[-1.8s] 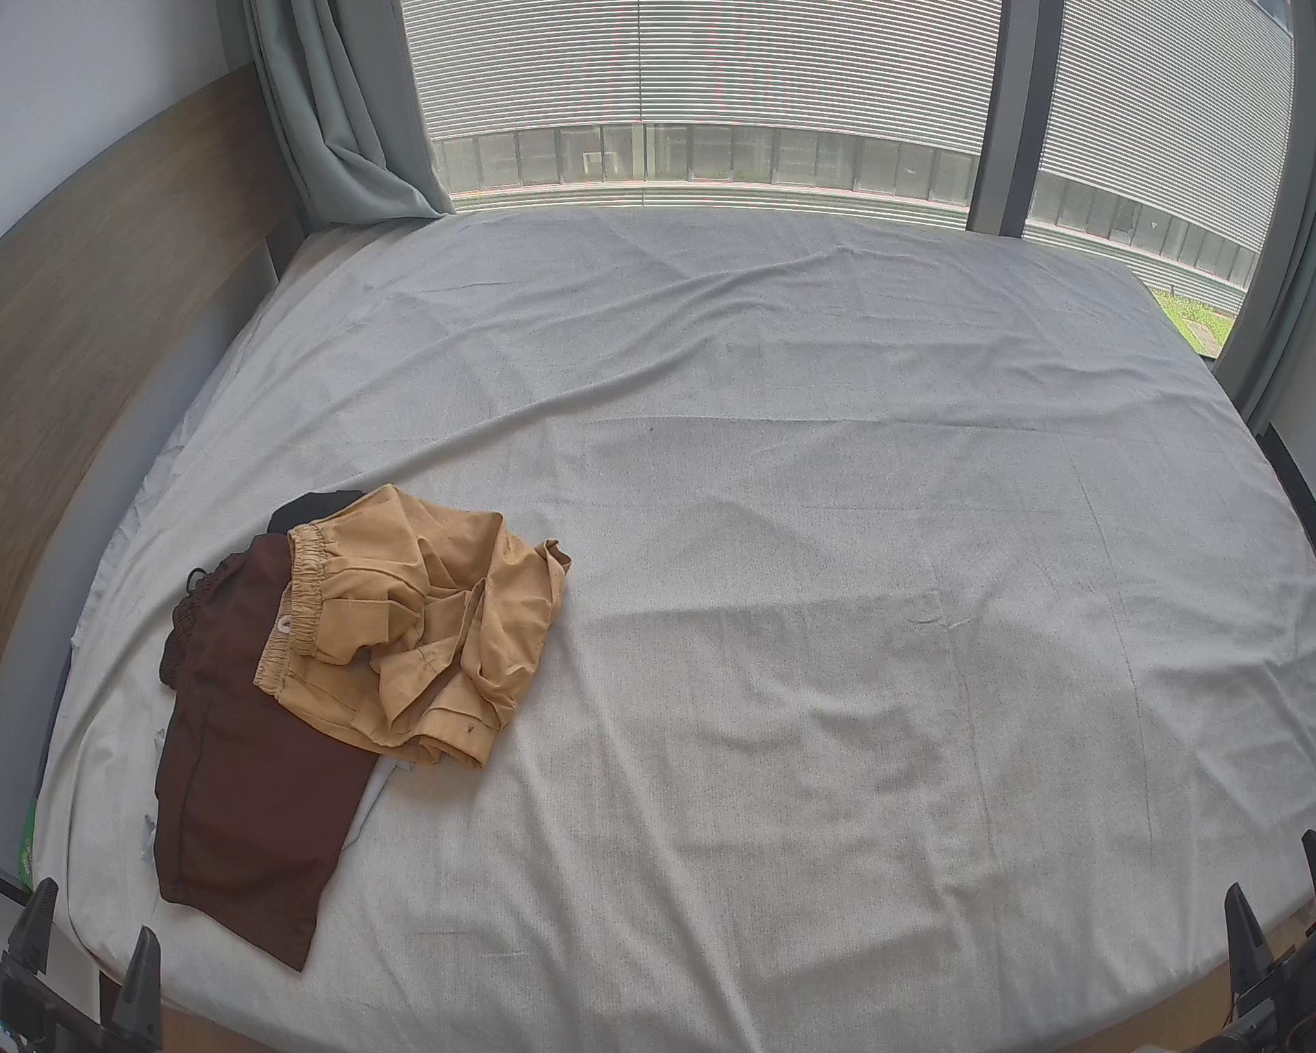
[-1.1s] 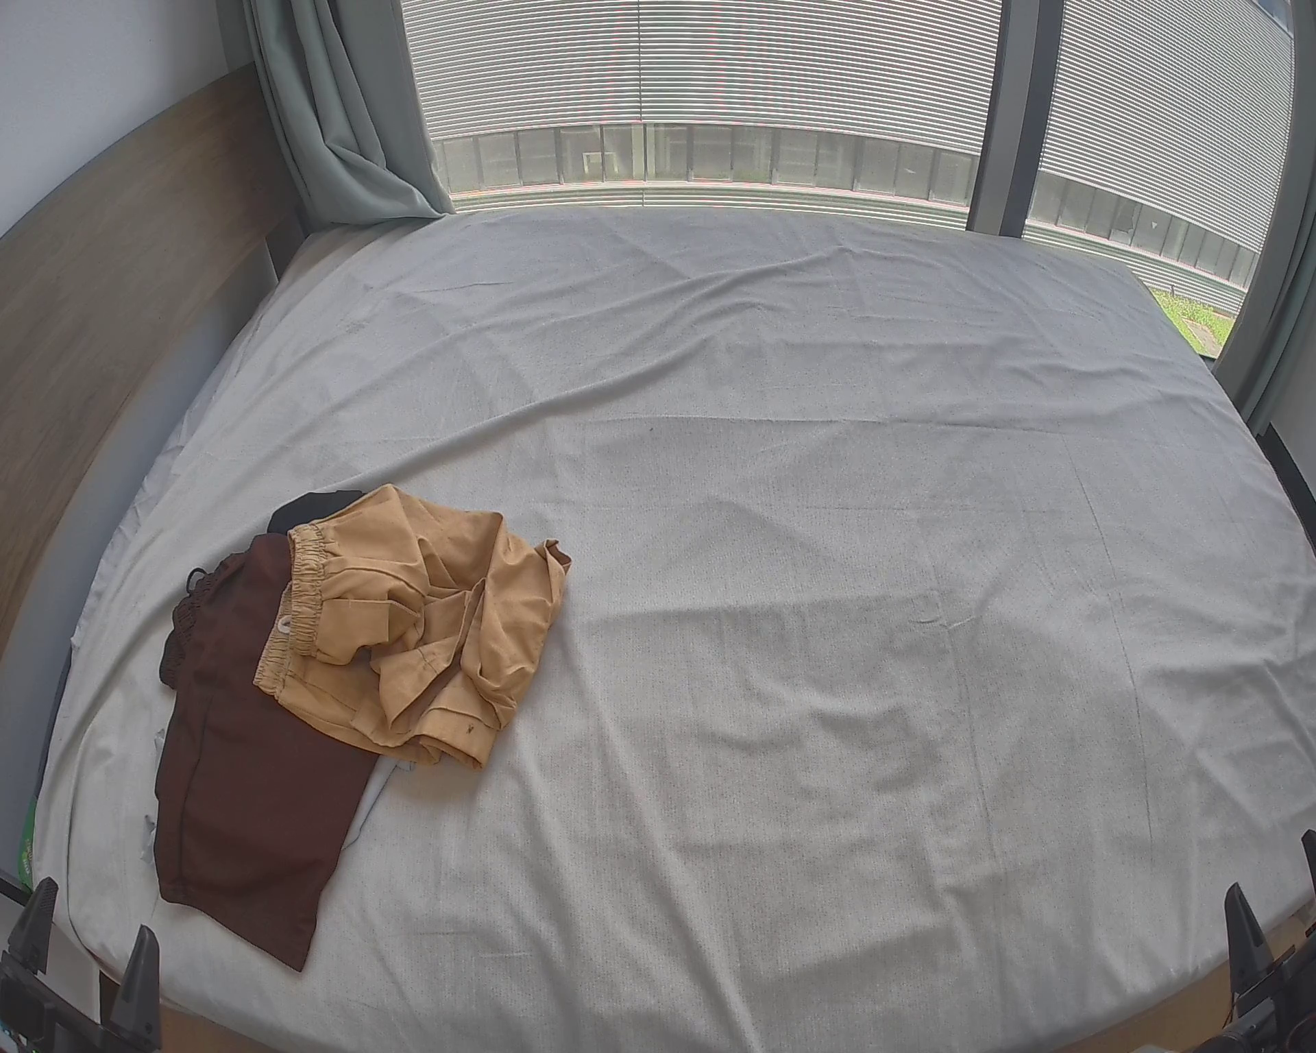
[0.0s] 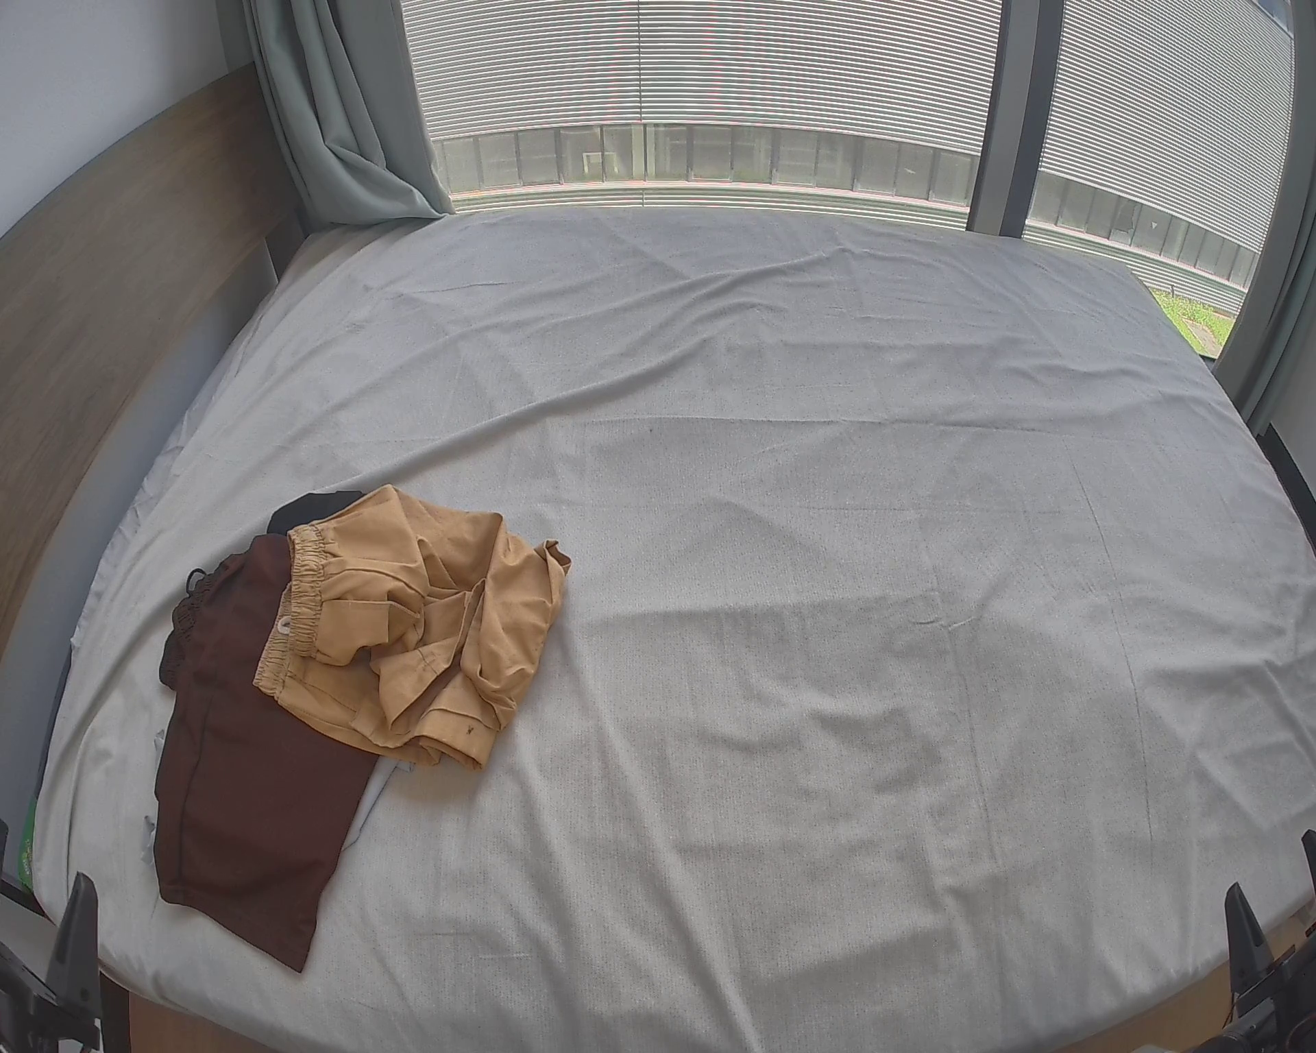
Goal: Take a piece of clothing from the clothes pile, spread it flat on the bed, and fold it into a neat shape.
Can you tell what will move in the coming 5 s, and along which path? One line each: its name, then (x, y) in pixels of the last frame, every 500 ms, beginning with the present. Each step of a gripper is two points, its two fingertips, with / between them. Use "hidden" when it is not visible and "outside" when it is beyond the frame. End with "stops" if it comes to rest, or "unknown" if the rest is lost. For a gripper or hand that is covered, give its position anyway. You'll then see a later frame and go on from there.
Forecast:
robot's left gripper: (7, 824)/(86, 878) (15, 720)/(68, 764) (84, 674)/(129, 687) (154, 656)/(218, 661) (187, 637)/(243, 653) (217, 620)/(272, 625) (245, 605)/(299, 607) (263, 607)/(314, 605) (275, 595)/(324, 594) (291, 592)/(339, 592) (331, 601)/(380, 601)

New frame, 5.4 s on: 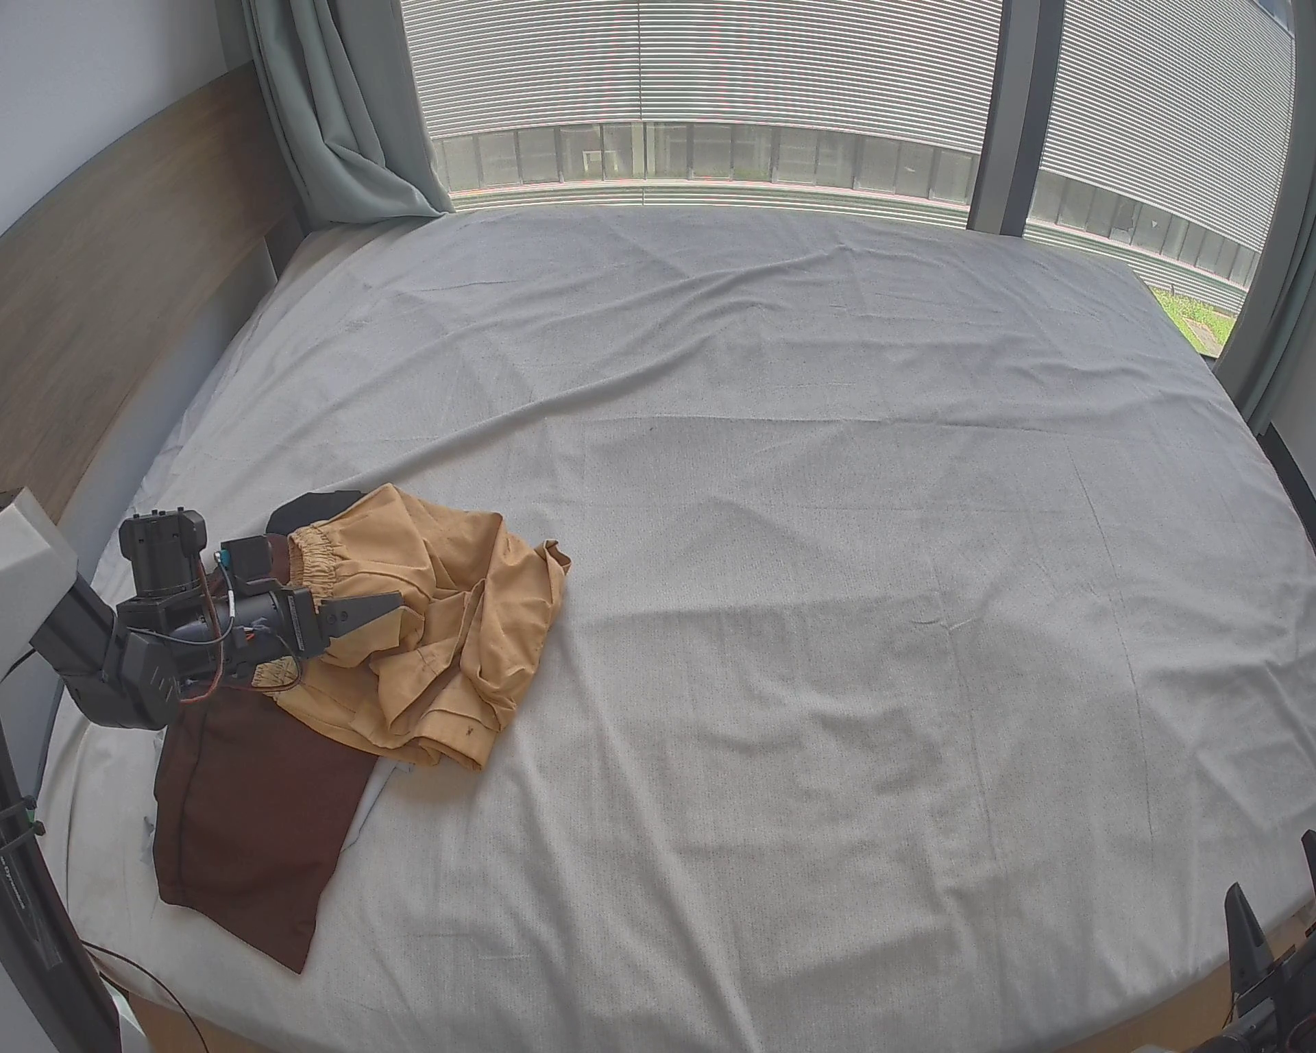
tan drawstring shorts: (411, 625) (414, 625) (419, 627) (425, 630) (428, 631) (432, 632) (436, 627) (442, 625) (446, 621) (464, 615) (512, 613)
robot's left gripper: (349, 599)/(399, 601) (374, 603)/(376, 603) (364, 616)/(367, 616) (358, 637)/(361, 637) (357, 648)/(359, 648) (376, 639)/(378, 639) (397, 586)/(399, 584) (417, 533)/(418, 529) (428, 482)/(429, 476) (467, 467)/(468, 460) (525, 430)/(525, 423)

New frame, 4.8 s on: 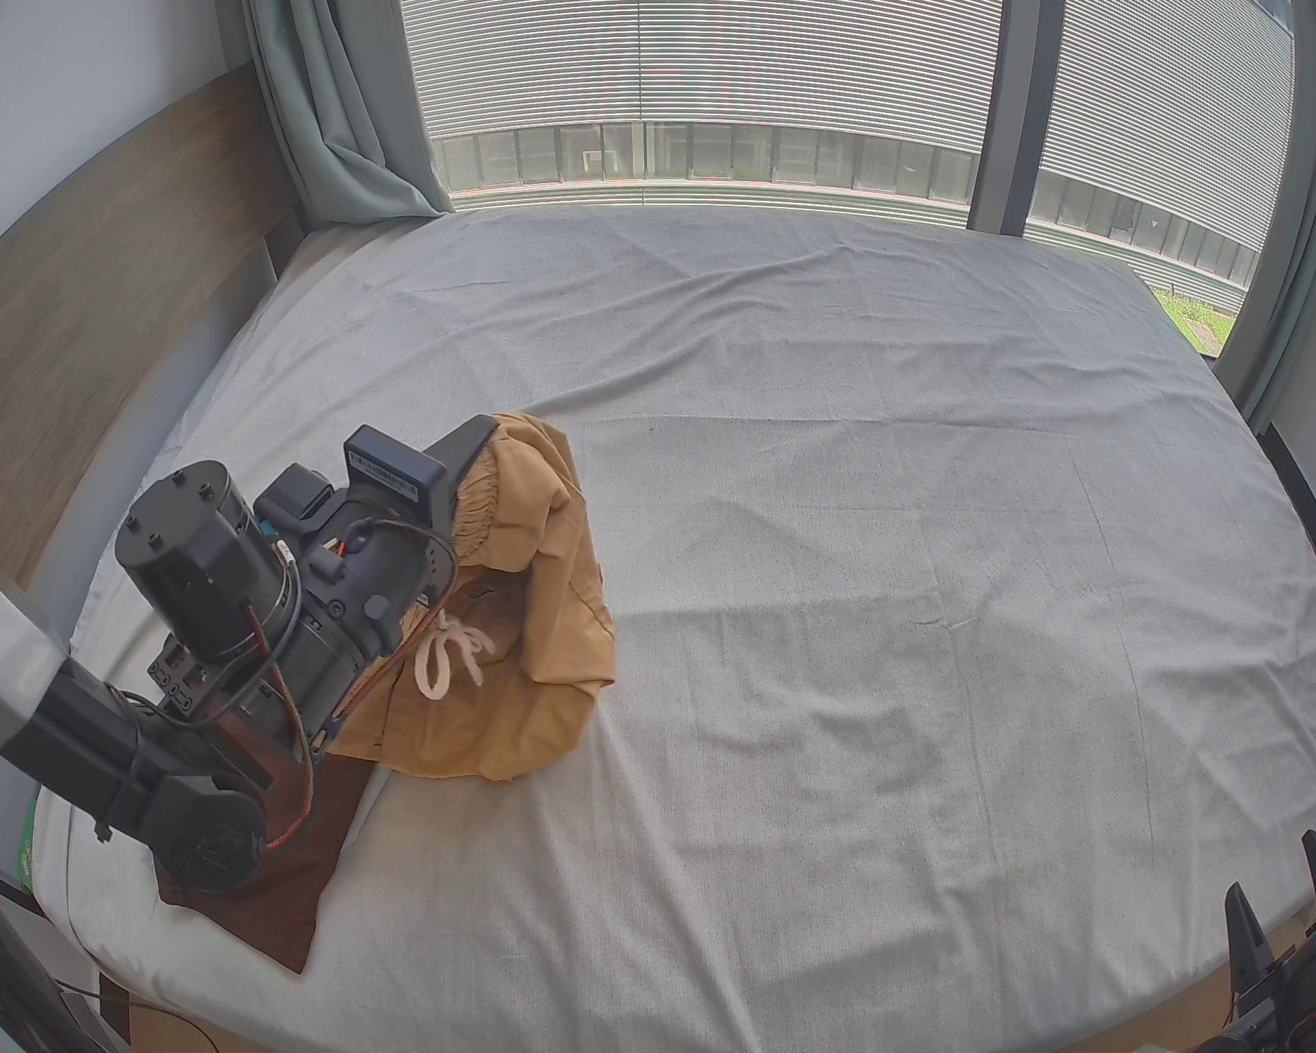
tan drawstring shorts: (481, 611) (557, 617) (644, 643) (683, 667) (687, 692) (763, 721) (913, 726) (921, 620) (802, 644) (712, 705) (672, 724)
robot's left gripper: (490, 436)/(491, 429) (568, 422)/(568, 414) (682, 451)/(684, 443) (782, 521)/(785, 514) (870, 589)/(874, 584) (987, 638)/(992, 633) (1136, 500)/(1142, 493) (1046, 135)/(1046, 121) (879, 442)/(881, 433) (729, 578)/(732, 573) (637, 609)/(640, 606)

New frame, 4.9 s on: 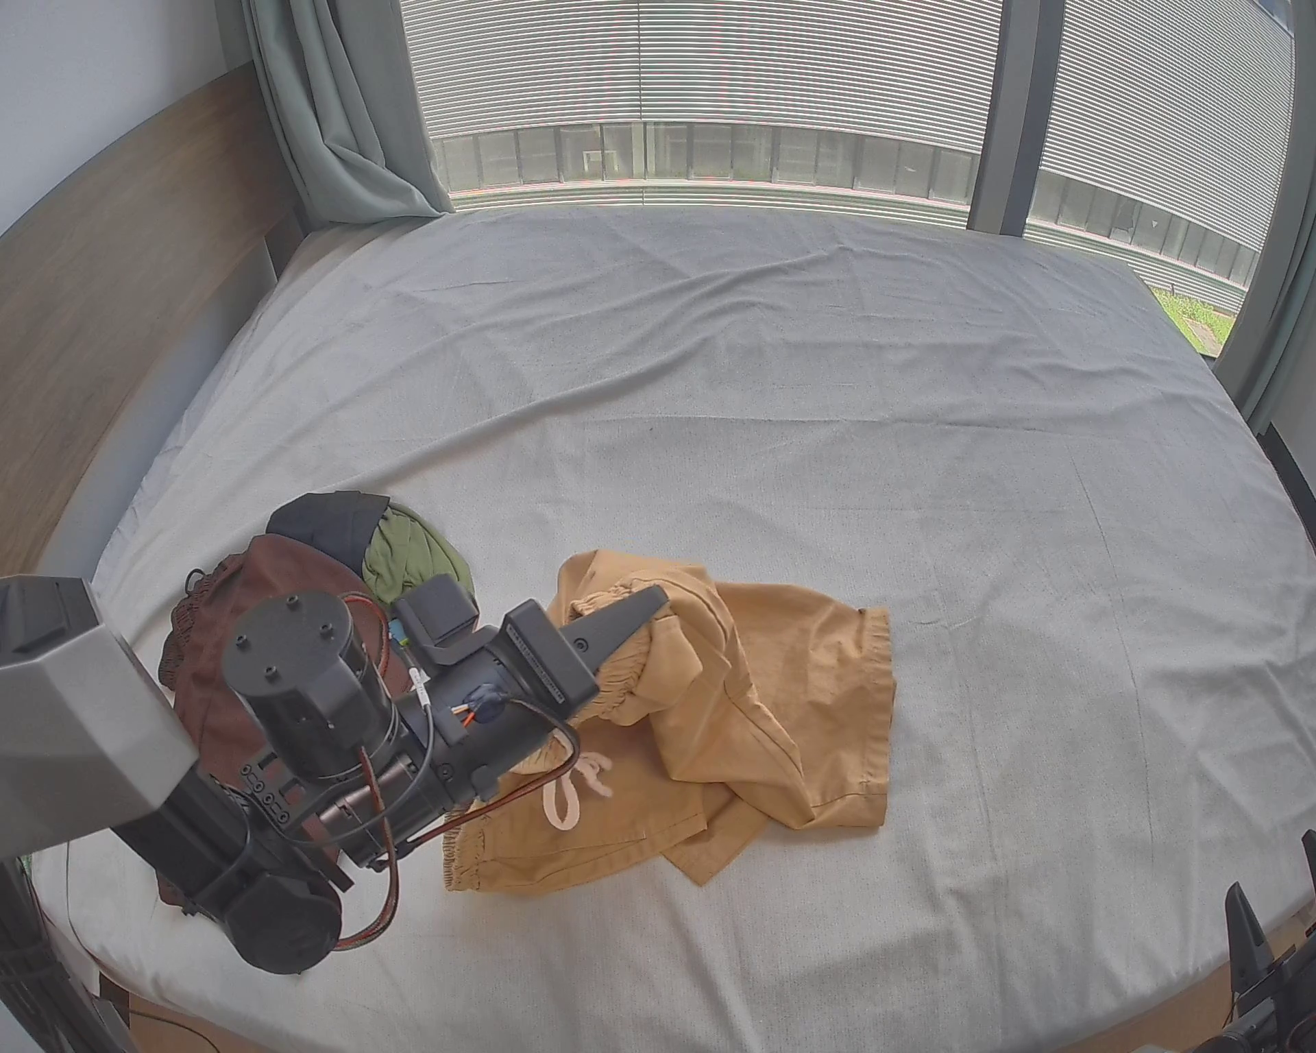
tan drawstring shorts: (674, 724) (664, 725) (654, 727) (644, 728) stops
robot's left gripper: (655, 602)/(659, 599) (568, 608)/(572, 606) (497, 602)/(501, 601) (468, 626)/(473, 626) (461, 629)/(465, 629) (459, 627)/(463, 627) (459, 626)/(464, 625) (460, 625)/(464, 624) (458, 619)/(462, 619) stops
robot's right gripper: (1236, 885)/(1307, 833) (1235, 885)/(1307, 833) (1235, 885)/(1306, 833) (1235, 886)/(1307, 833) (1234, 886)/(1307, 832) (1233, 888)/(1307, 832) (1231, 889)/(1305, 832) (1285, 842)/outside (1279, 831)/outside (1224, 814)/(1268, 738) (1159, 810)/(1194, 724)

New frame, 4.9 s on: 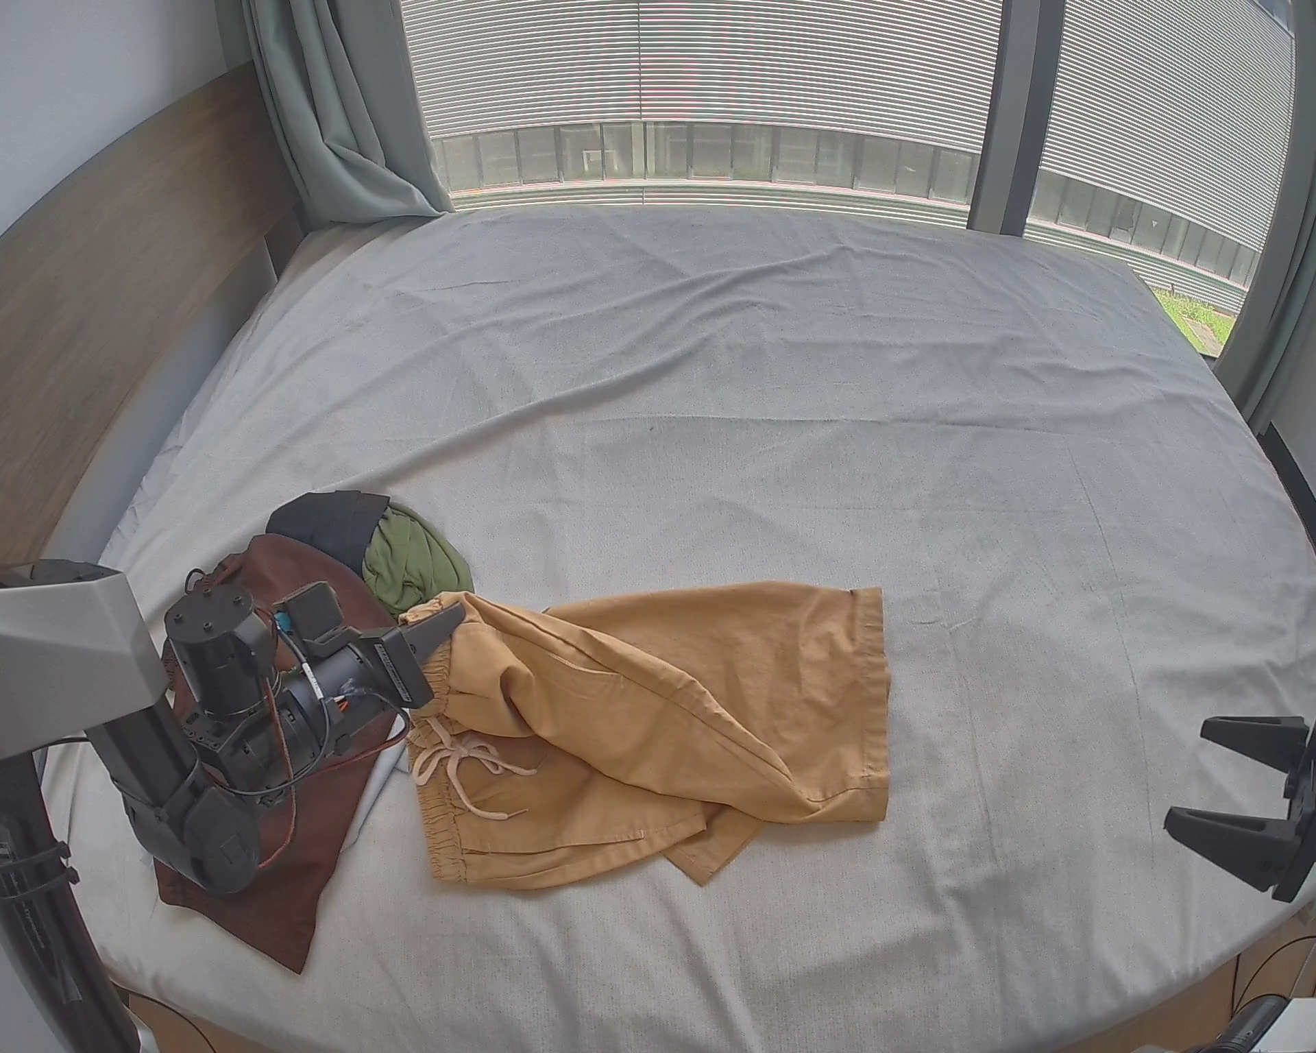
robot's right gripper: (1173, 812)/(1208, 724) (1132, 747)/(1161, 688) (1038, 680)/(1073, 667) (970, 684)/(1015, 677) (931, 698)/(981, 695) (896, 717)/(947, 720) (873, 745)/(926, 746) (850, 775)/(902, 777) (824, 781)/(879, 785) (826, 766)/(881, 768) (810, 765)/(864, 767)

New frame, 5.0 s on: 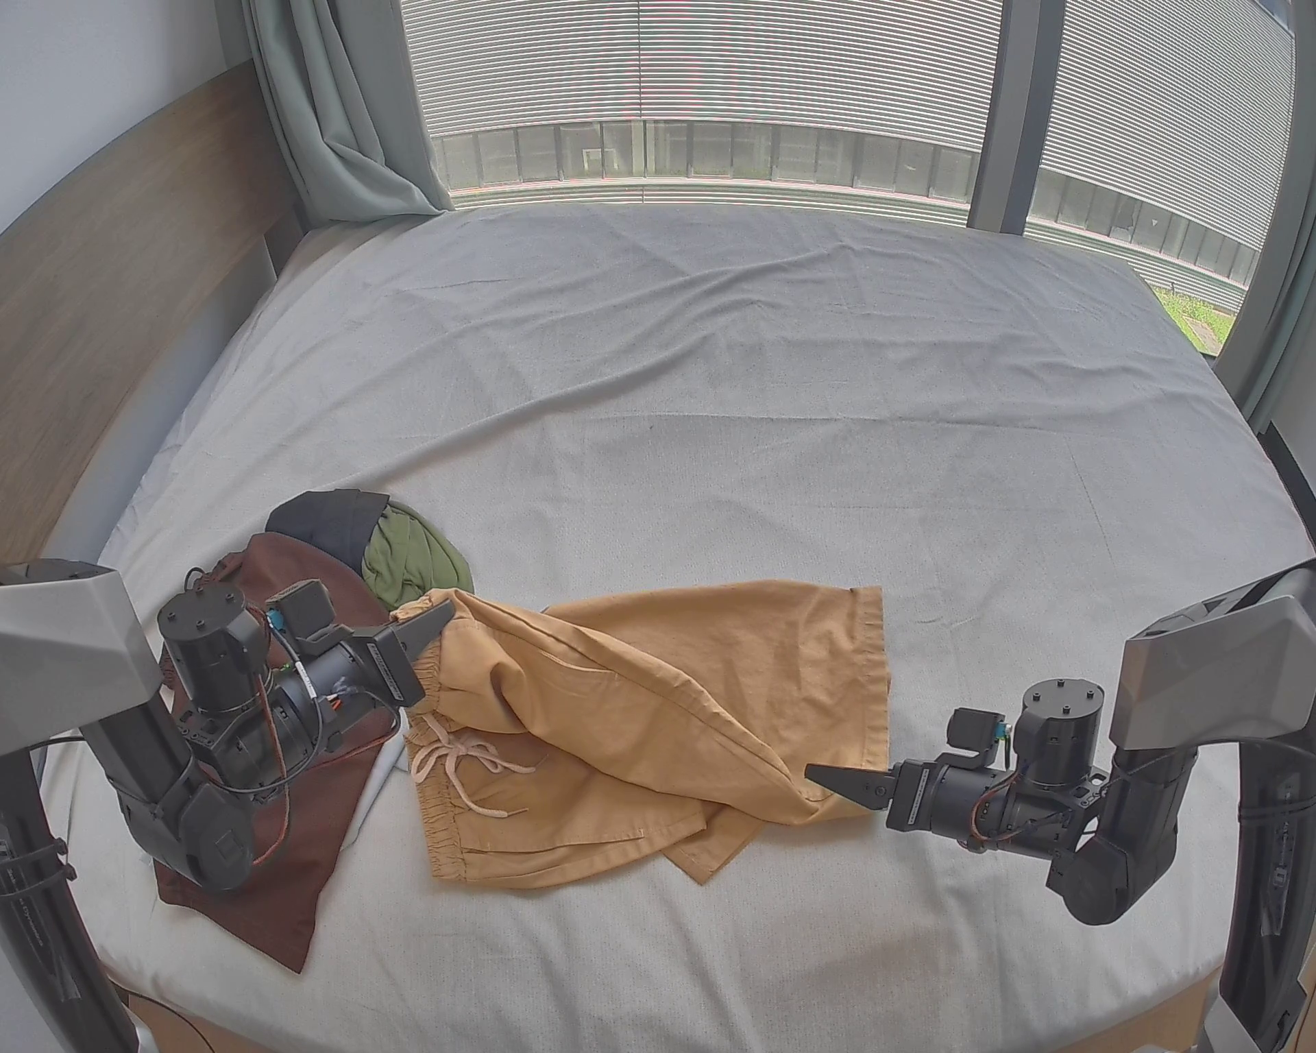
tan drawstring shorts: (639, 724) (639, 724) (650, 724) (645, 725) (640, 727) (637, 728) (637, 728) (637, 727) (633, 718) (620, 686) (638, 667)
robot's left gripper: (448, 611)/(452, 610) (448, 609)/(452, 609) (435, 596)/(439, 596) (421, 593)/(425, 592) (424, 606)/(428, 606) (425, 606)/(429, 606) (425, 605)/(429, 604) (425, 602)/(429, 602) (419, 577)/(422, 577) (392, 497)/(395, 496) (384, 488)/(388, 487)
robot's right gripper: (810, 765)/(864, 767) (846, 768)/(849, 769) (919, 737)/(920, 737) (929, 735)/(930, 736) (882, 783)/(887, 783) (835, 809)/(866, 803) (809, 811)/(841, 801) (827, 805)/(829, 804) (860, 752)/(861, 751) (917, 669)/(917, 668) (968, 614)/(967, 614)

